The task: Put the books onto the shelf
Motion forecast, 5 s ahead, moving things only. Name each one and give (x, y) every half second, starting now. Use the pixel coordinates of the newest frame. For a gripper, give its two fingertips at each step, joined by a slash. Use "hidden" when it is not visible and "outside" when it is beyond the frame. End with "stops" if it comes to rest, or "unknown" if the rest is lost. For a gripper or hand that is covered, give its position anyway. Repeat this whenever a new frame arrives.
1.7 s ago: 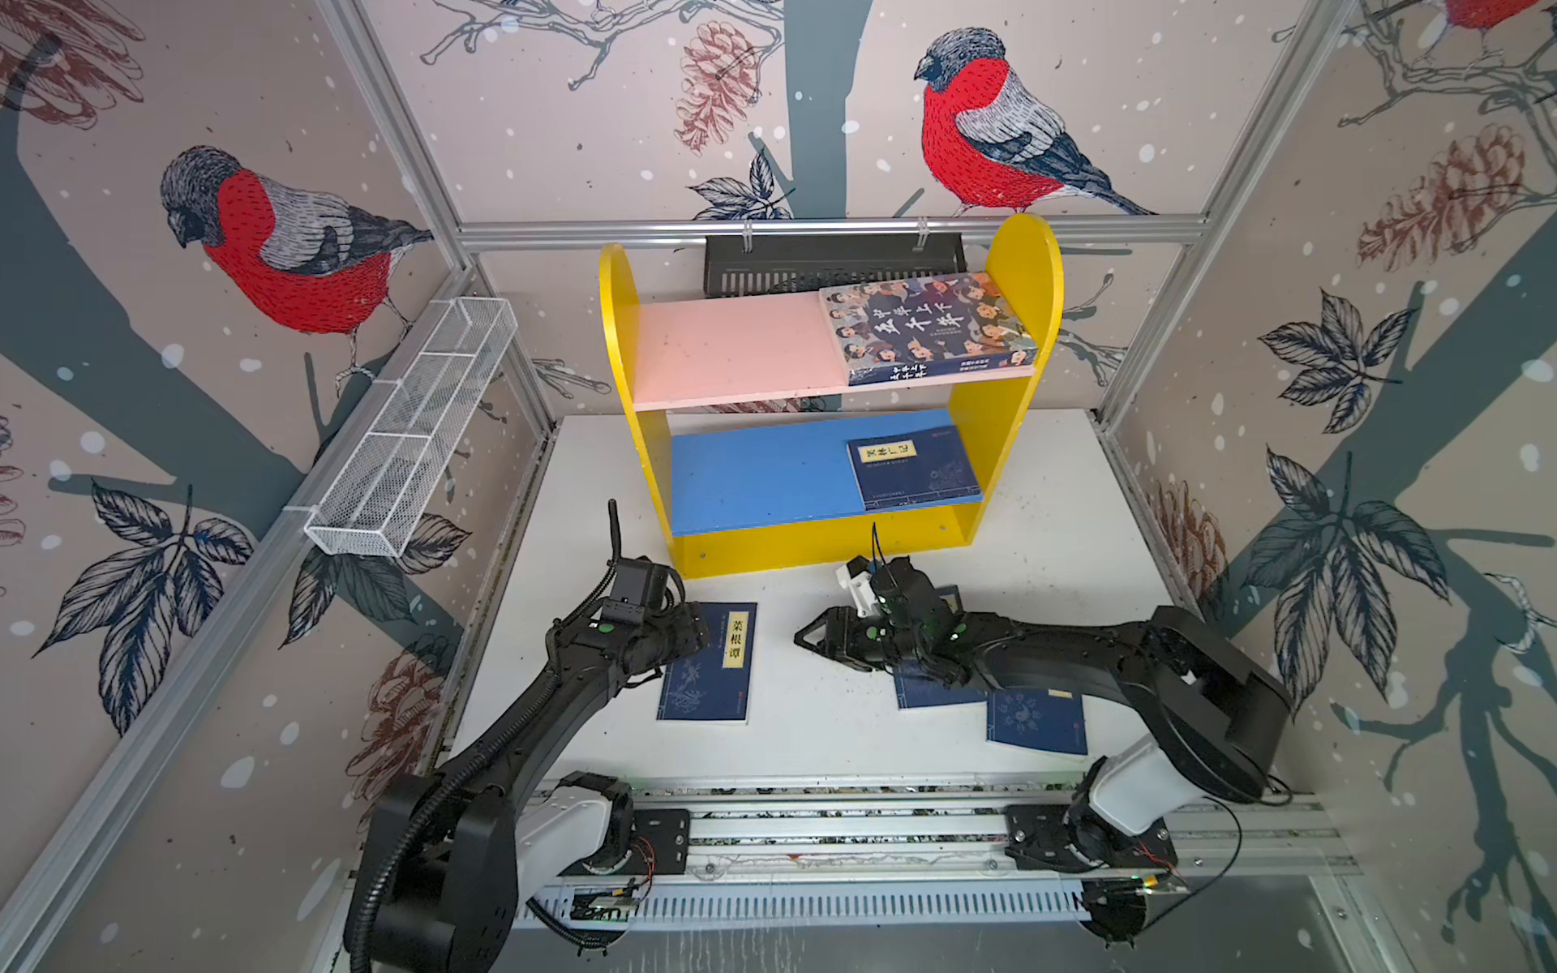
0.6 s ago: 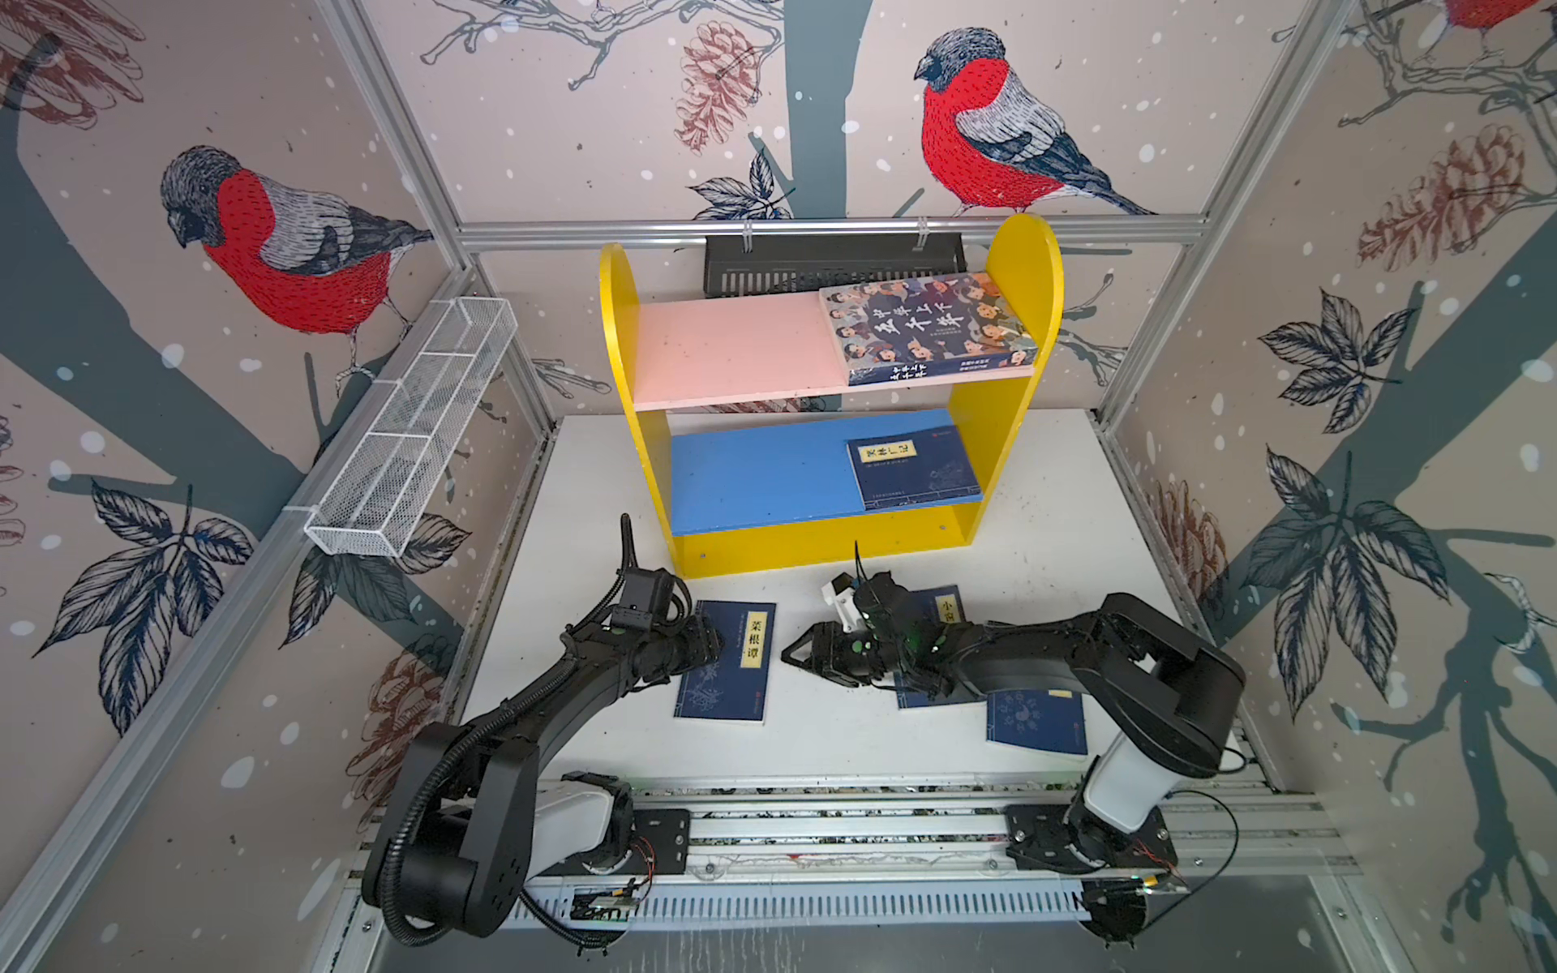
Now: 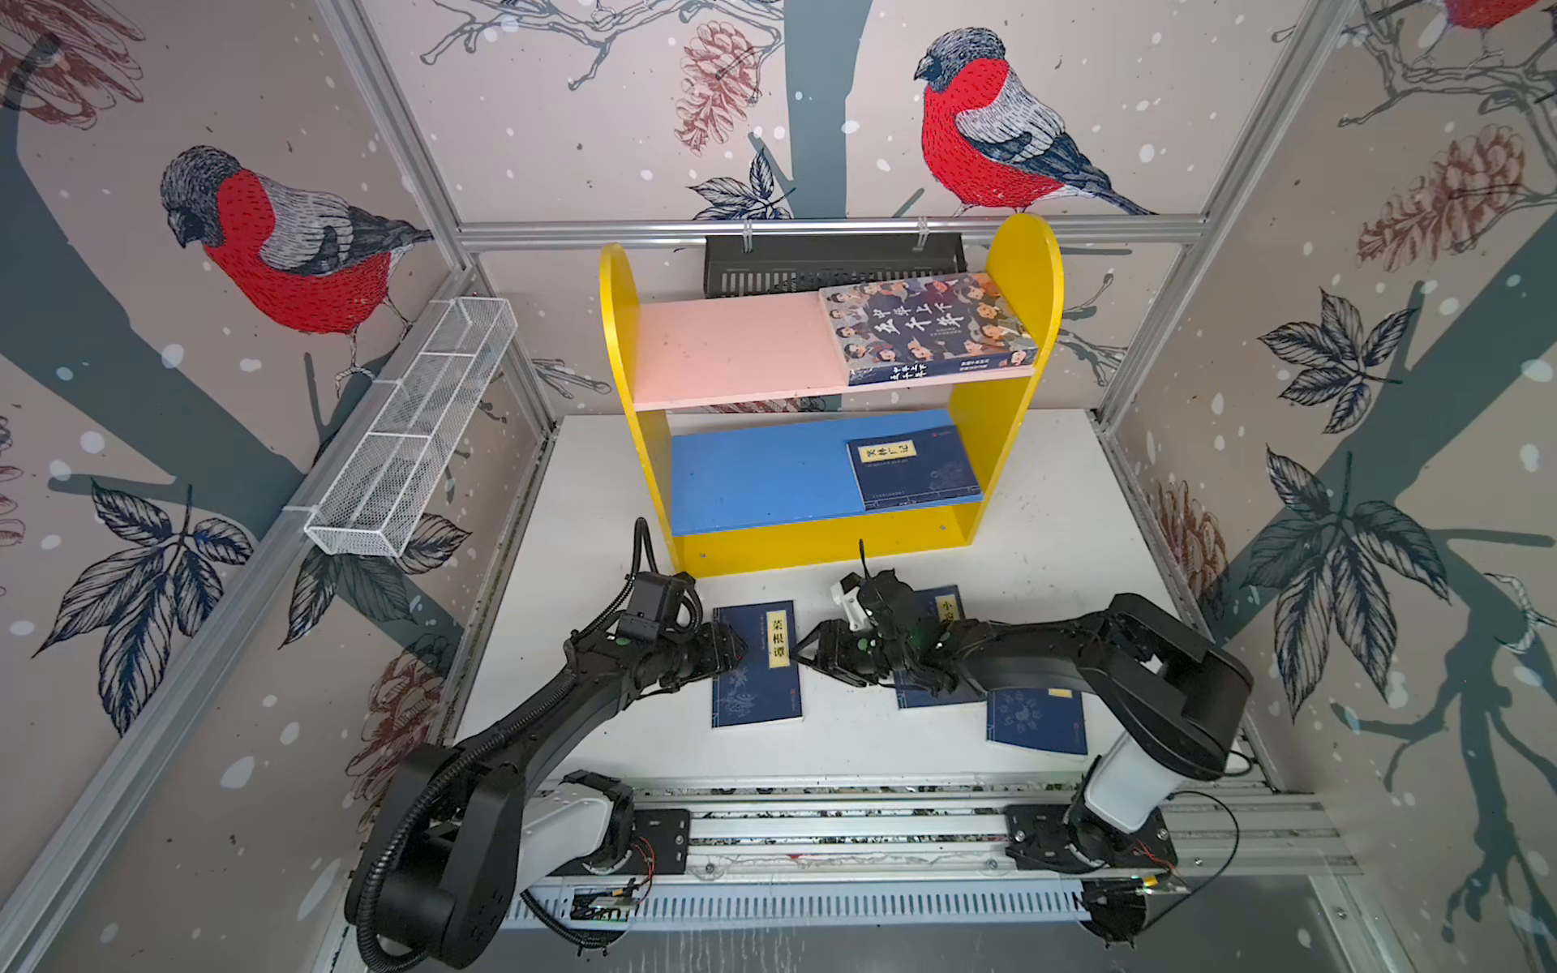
dark blue book with yellow label: (757, 662) (757, 662) (763, 662) (762, 662) (760, 662) (759, 662) (759, 662) (760, 661) (765, 657) (777, 640) (776, 631)
robot's left gripper: (711, 661)/(746, 650) (709, 667)/(742, 653) (721, 669)/(752, 655) (720, 669)/(749, 652) (722, 666)/(747, 650) (722, 667)/(747, 650) (708, 662)/(735, 646) (719, 666)/(743, 650) (723, 668)/(746, 651) (723, 657)/(748, 638) (750, 646)/(765, 626)
robot's right gripper: (790, 648)/(810, 659) (790, 654)/(810, 665) (784, 655)/(804, 665) (786, 656)/(803, 665) (791, 660)/(803, 666) (793, 659)/(800, 663) (794, 657)/(803, 663) (789, 655)/(799, 661) (790, 653)/(792, 654) (799, 631)/(800, 631) (803, 621)/(805, 622)

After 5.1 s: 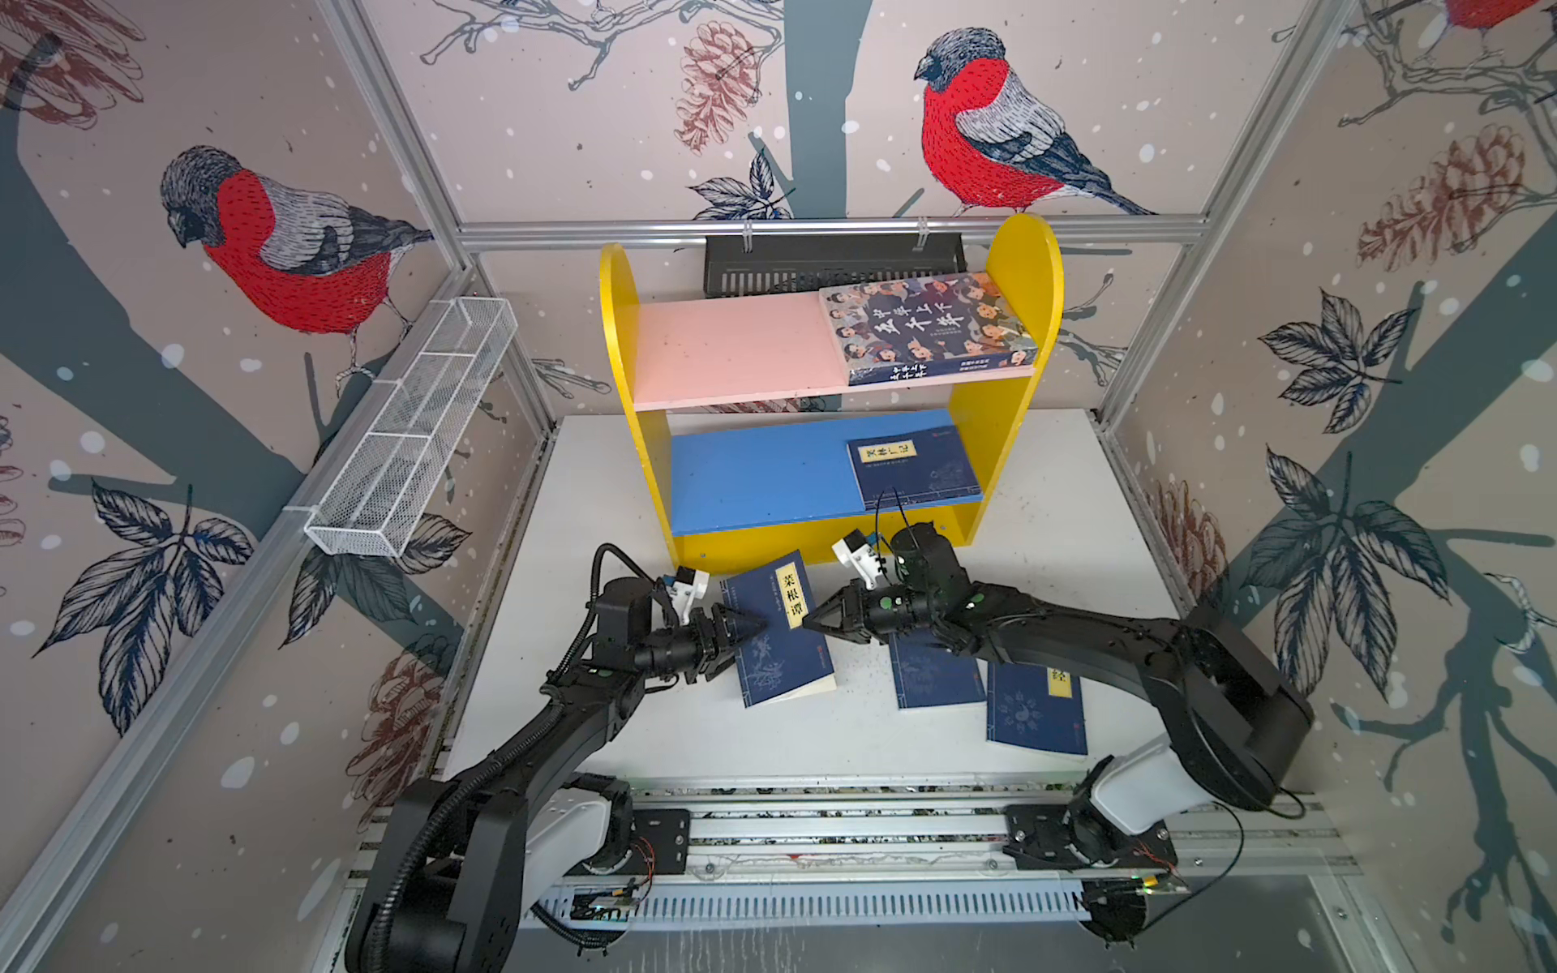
dark blue book with yellow label: (776, 630) (771, 615) (774, 589) (777, 560) (780, 539) (783, 534) (787, 535) (814, 547) (848, 592) (835, 611) (815, 583)
robot's left gripper: (754, 644)/(766, 624) (758, 617)/(759, 615) (760, 594)/(762, 592) (768, 562)/(770, 560) (770, 546)/(771, 543) (771, 540)/(771, 537) (762, 554)/(764, 544) (736, 574)/(757, 564) (747, 589)/(761, 586) (773, 606)/(777, 607) (775, 592)/(775, 592)
robot's right gripper: (805, 619)/(806, 620) (810, 606)/(823, 615) (846, 592)/(861, 602) (842, 612)/(860, 625) (825, 608)/(838, 624) (803, 577)/(811, 593) (796, 570)/(796, 571) (853, 569)/(855, 569) (886, 616)/(887, 616) (877, 629)/(878, 628) (881, 586)/(888, 582)

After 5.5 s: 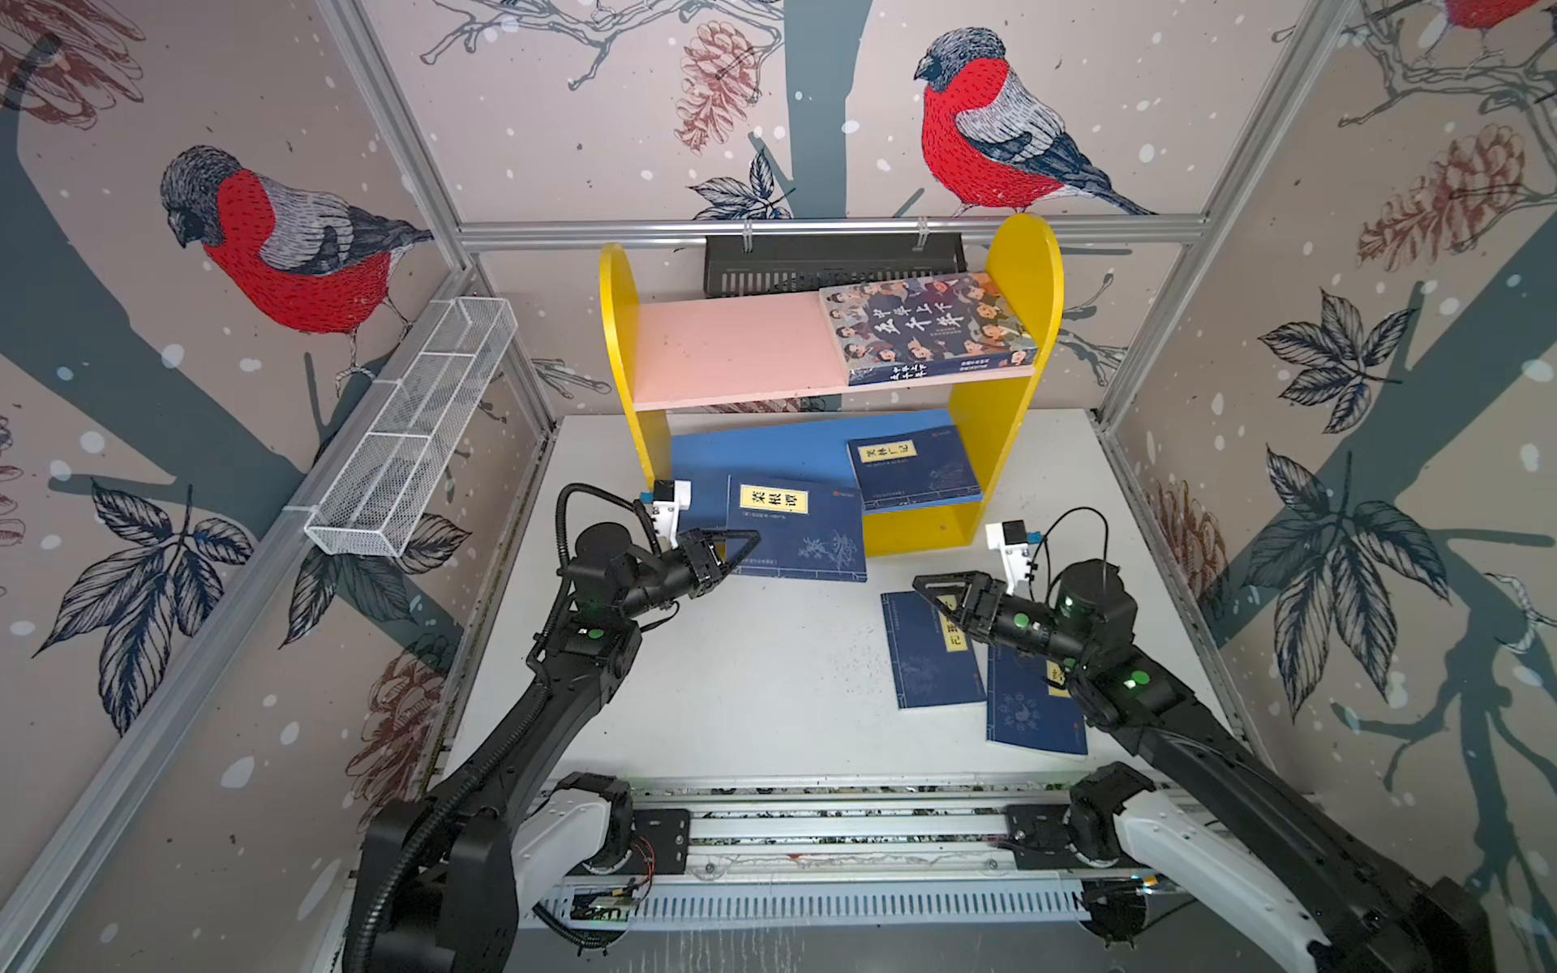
dark blue book with yellow label: (795, 525) (797, 515) (800, 503) (802, 504) (822, 494) (885, 474) (904, 475) (911, 473) (915, 476) stops
robot's left gripper: (756, 538)/(758, 536) (755, 522)/(756, 519) (756, 516)/(756, 513) (759, 521)/(759, 518) (757, 537)/(759, 526) (734, 560)/(750, 542) stops
robot's right gripper: (915, 584)/(924, 593) (854, 584)/(860, 596) (830, 548)/(833, 558) (825, 535)/(826, 542) (834, 528)/(834, 530) (912, 492)/(913, 494) (922, 499)/(922, 501) (930, 492)/(930, 494) (936, 497)/(936, 500) (938, 500)/(938, 504) (939, 499)/(938, 513)

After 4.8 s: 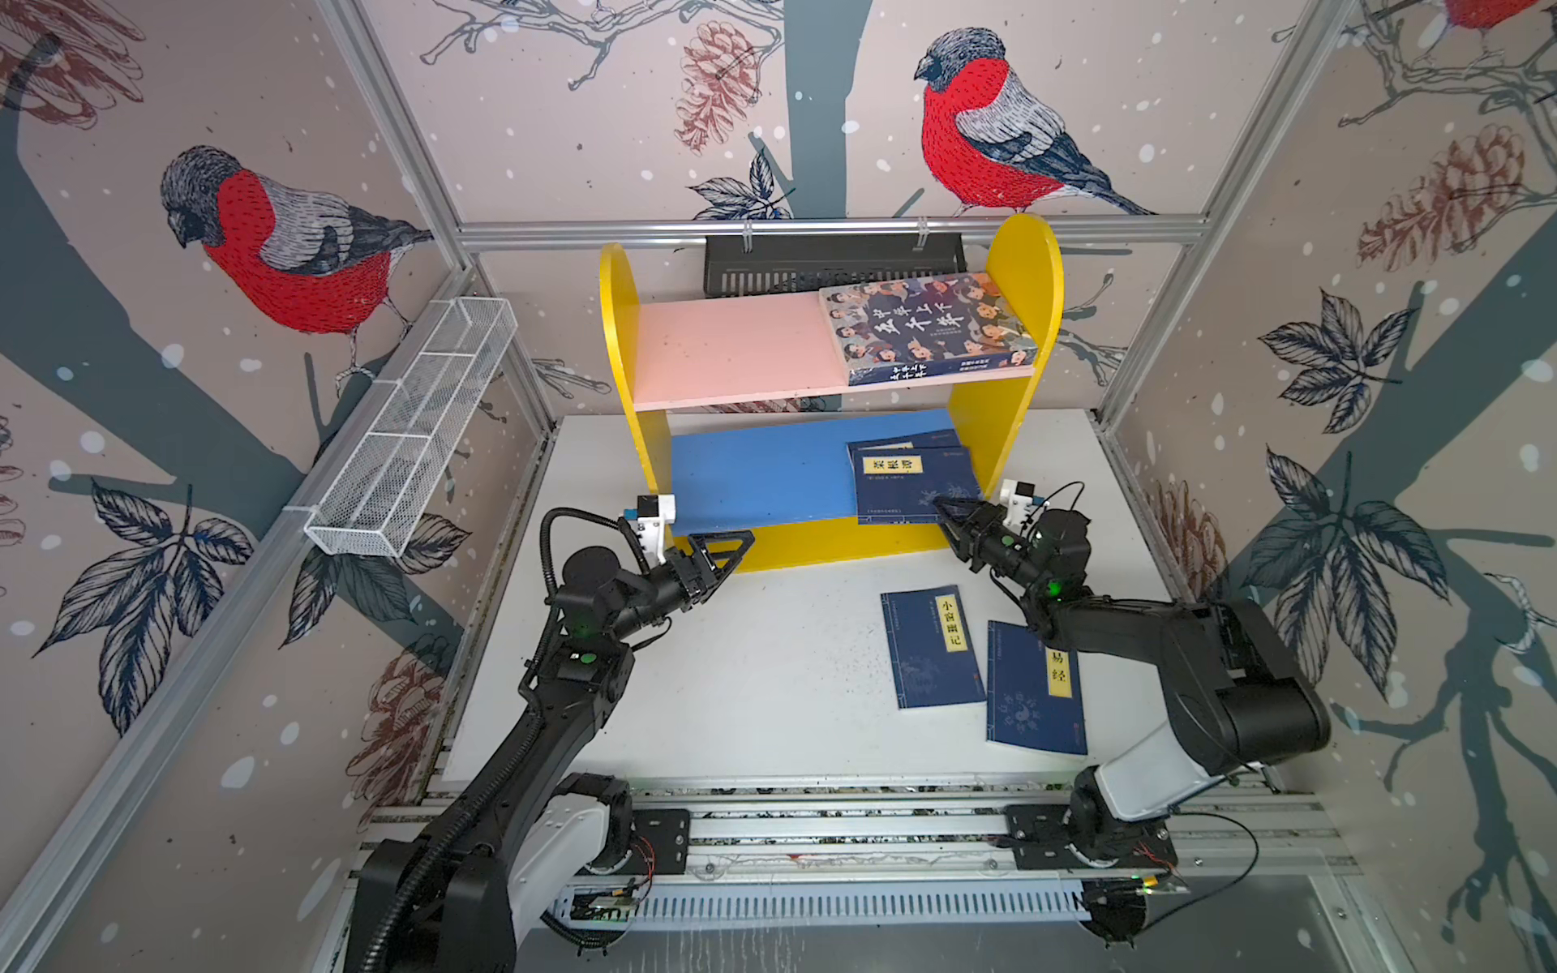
robot's left gripper: (740, 554)/(751, 537) (739, 559)/(750, 542) (738, 561)/(750, 545) (738, 561)/(749, 546) (737, 562)/(749, 547) (737, 563)/(748, 548) (735, 564)/(746, 549) (735, 565)/(745, 550) (735, 565)/(745, 550) (735, 565)/(746, 550) (769, 542)/(788, 537)
robot's right gripper: (938, 500)/(938, 511) (940, 497)/(938, 514) (938, 505)/(937, 519) (938, 499)/(938, 502) (940, 498)/(939, 501) (943, 490)/(941, 504) (948, 496)/(948, 513) (956, 499)/(956, 511) (962, 497)/(962, 507) (966, 488)/(966, 497) (972, 502)/(972, 510)

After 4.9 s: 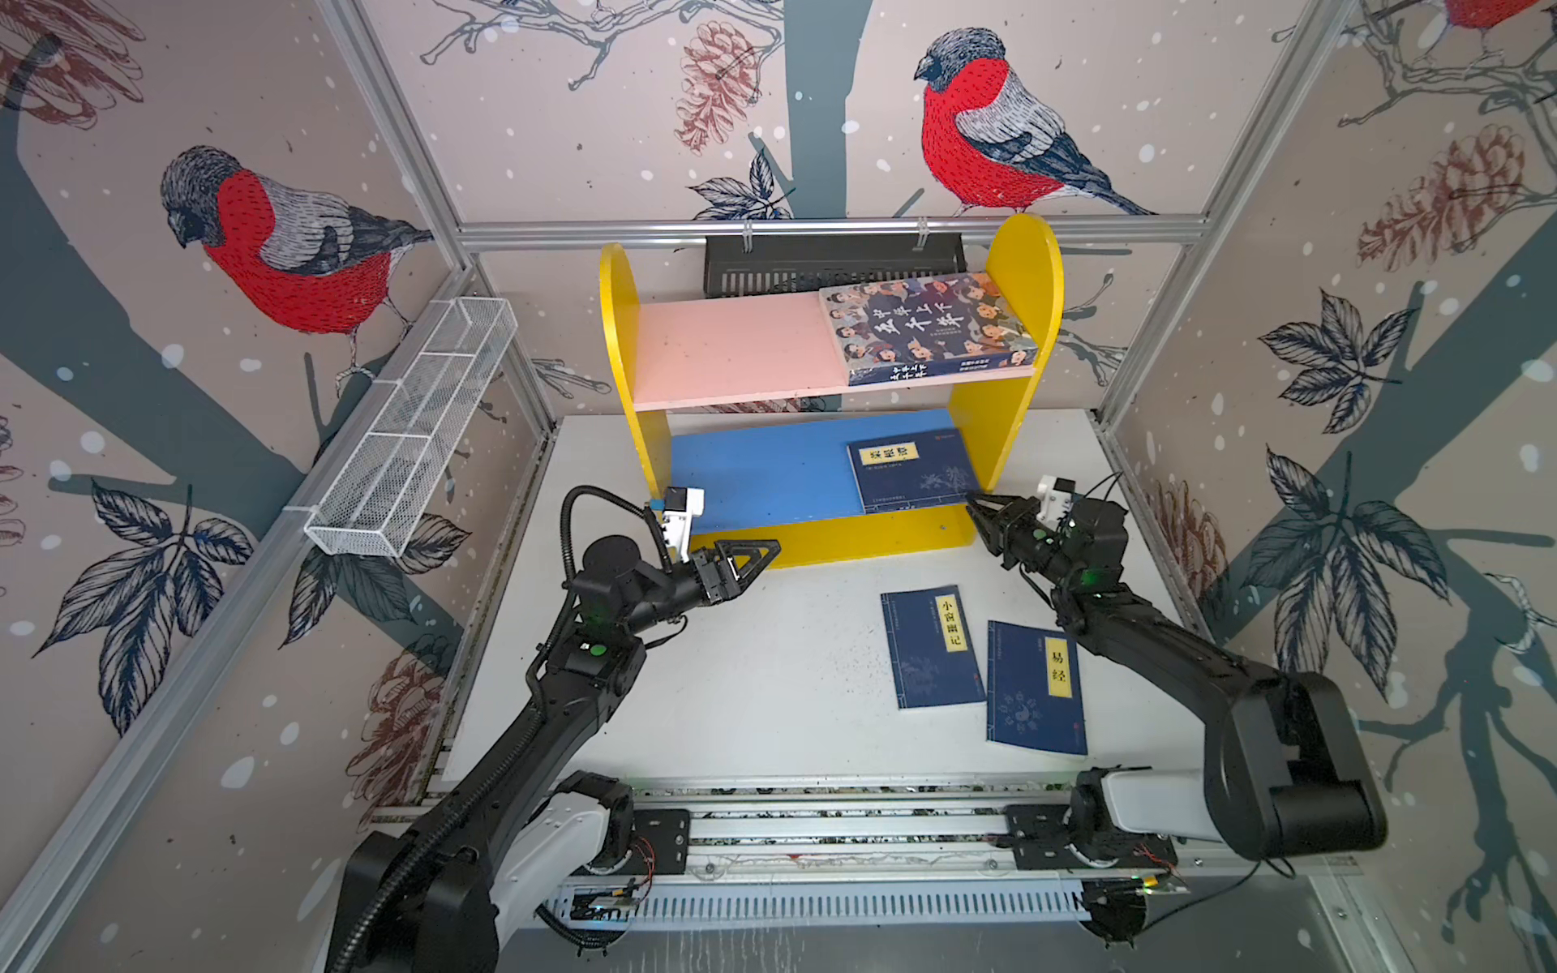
robot's left gripper: (760, 551)/(777, 545) (811, 547)/(835, 539) (848, 531)/(862, 523) (864, 507)/(867, 505) (861, 506)/(861, 506) (863, 503)/(864, 502) (865, 499)/(865, 499) (860, 493)/(860, 493) (856, 487)/(856, 487) stops
robot's right gripper: (970, 495)/(970, 504) (974, 522)/(975, 529) (970, 535)/(972, 540) (960, 534)/(962, 538) (956, 525)/(958, 529) (951, 511)/(952, 515) (948, 512)/(949, 516) (949, 505)/(949, 508) (946, 503)/(947, 506) stops

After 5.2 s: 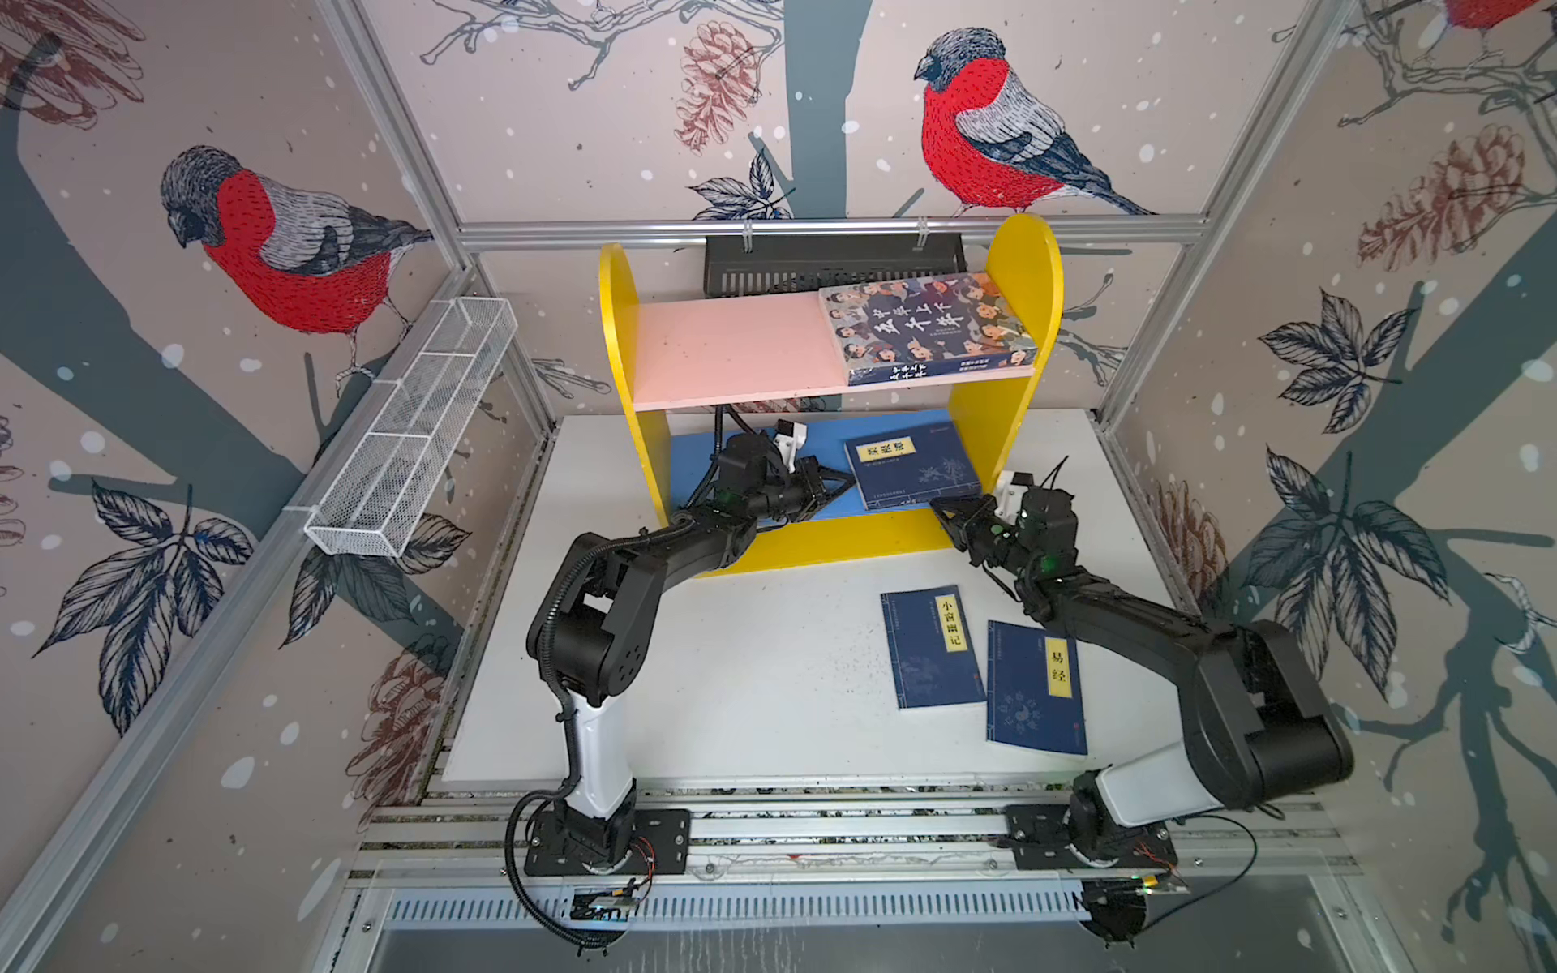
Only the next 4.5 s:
dark blue book with yellow label: (932, 647) (932, 647) (932, 647) (932, 647) (932, 647) (932, 647) (932, 647) (932, 647) (921, 651) (894, 663)
robot's left gripper: (853, 479)/(853, 479) (853, 476)/(853, 476) (850, 475)/(850, 475) (849, 475)/(850, 475) (849, 476)/(849, 476) (826, 499)/(834, 492) (781, 580)/(804, 572) (768, 618)/(804, 609) (767, 623)/(802, 613) (781, 647)/(815, 636)
robot's right gripper: (934, 500)/(935, 503) (906, 513)/(907, 515) (882, 507)/(883, 509) (877, 503)/(878, 504) (900, 504)/(902, 509) (969, 536)/(983, 557) (968, 575)/(988, 597) (944, 585)/(967, 604) (942, 594)/(966, 612) (902, 622)/(925, 636)

